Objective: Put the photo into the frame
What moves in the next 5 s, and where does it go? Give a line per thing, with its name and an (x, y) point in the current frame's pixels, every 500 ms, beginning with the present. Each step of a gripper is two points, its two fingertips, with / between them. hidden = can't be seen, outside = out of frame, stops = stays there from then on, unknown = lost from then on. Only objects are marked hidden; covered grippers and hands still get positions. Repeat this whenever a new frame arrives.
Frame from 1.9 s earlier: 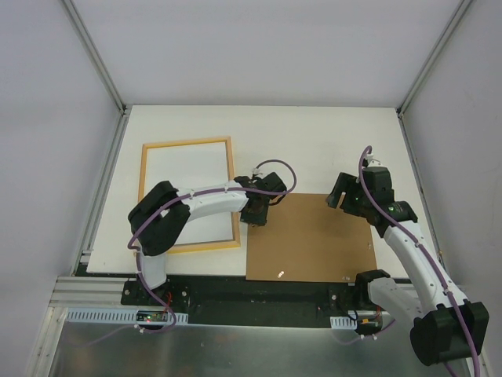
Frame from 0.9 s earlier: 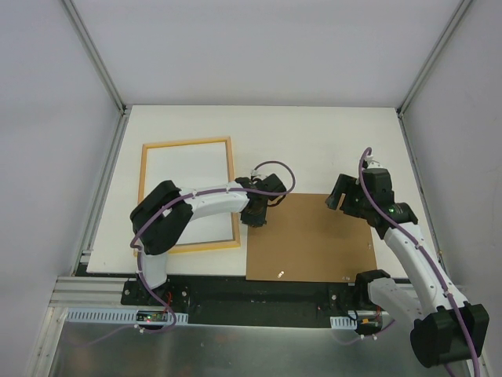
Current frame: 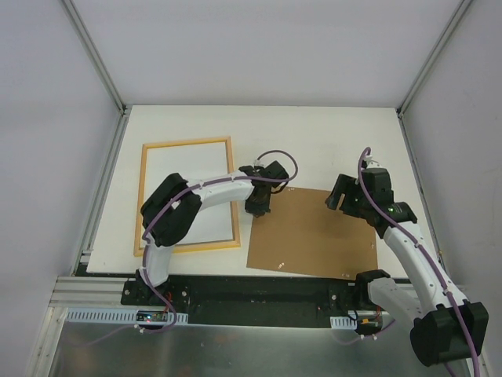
brown backing board: (314, 231) (312, 205) (312, 201) (311, 200) (312, 199) (313, 199) (310, 199) (301, 196) (292, 191) stops
robot's left gripper: (256, 213)/(257, 213) (264, 171)/(265, 171) (261, 150)/(264, 150) (258, 208)/(269, 204) (262, 212)/(268, 207) (264, 210)/(269, 207) (256, 205)/(260, 203) (235, 177)/(238, 176) (225, 160)/(232, 158) (242, 186)/(254, 184) (239, 198)/(255, 194)
robot's right gripper: (327, 201)/(348, 207) (326, 201)/(347, 207) (327, 199)/(349, 205) (327, 201)/(348, 207) (328, 199)/(349, 205) (327, 199)/(348, 205) (327, 199)/(347, 205) (328, 206)/(349, 212) (333, 194)/(354, 202) (331, 188)/(353, 197) (323, 181)/(344, 191)

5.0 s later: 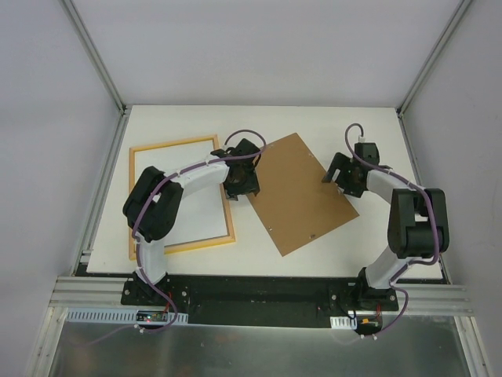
brown backing board: (291, 191) (287, 199) stops
robot's left gripper: (239, 198)/(255, 194) (242, 198)/(259, 194) (242, 198)/(258, 195) (241, 200)/(257, 197) (240, 200)/(256, 197) (219, 182)/(235, 176) (210, 185)/(226, 178) (211, 187)/(226, 181) (211, 190)/(226, 183) (215, 198)/(230, 190) (223, 198)/(237, 189)
robot's right gripper: (323, 181)/(343, 191) (321, 206)/(341, 218) (326, 202)/(347, 213) (326, 210)/(344, 216) (307, 214)/(318, 214) (260, 225)/(265, 224) (252, 231)/(257, 230) (252, 233)/(257, 232) (253, 233)/(254, 232) (257, 230)/(257, 230) (256, 227)/(260, 226)

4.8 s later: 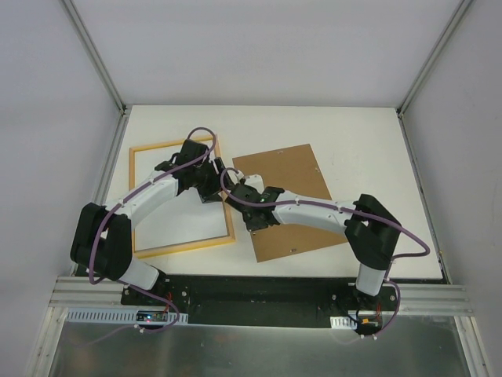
brown backing board: (286, 201) (286, 201) (286, 201) (286, 201) (289, 200) (294, 198) (298, 198) (299, 198) (300, 196) (302, 192) (299, 187)
robot's left gripper: (223, 198)/(237, 189) (212, 193)/(225, 183) (211, 192)/(224, 182) (211, 193)/(224, 182) (217, 197)/(230, 187) (236, 208)/(249, 198) (249, 210)/(262, 201) (253, 210)/(266, 201) (262, 207)/(273, 197) (271, 199)/(274, 196) (279, 183)/(279, 183)
robot's right gripper: (257, 225)/(257, 225) (253, 231)/(259, 230) (251, 232)/(256, 231) (254, 231)/(256, 231) (257, 231)/(257, 231) (269, 231)/(269, 231) (273, 231)/(273, 231) (275, 231)/(275, 231) (274, 228)/(274, 228) (276, 225)/(276, 225) (278, 209)/(304, 205)

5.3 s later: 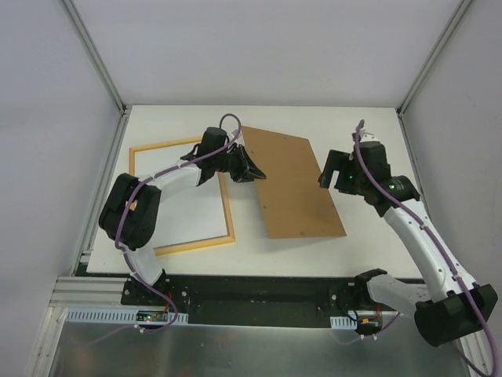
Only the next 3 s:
brown backing board: (292, 185) (278, 183) (266, 181) (264, 173) (264, 164) (266, 165) (269, 168)
robot's left gripper: (265, 177)/(266, 176) (252, 182)/(252, 182) (237, 175)/(238, 175) (232, 166)/(232, 166) (229, 157)/(229, 157) stops
robot's right gripper: (321, 179)/(347, 184) (324, 164)/(340, 175) (315, 164)/(325, 172) (297, 163)/(306, 170) (302, 142)/(301, 149) (303, 156)/(301, 161) (305, 165)/(303, 167)

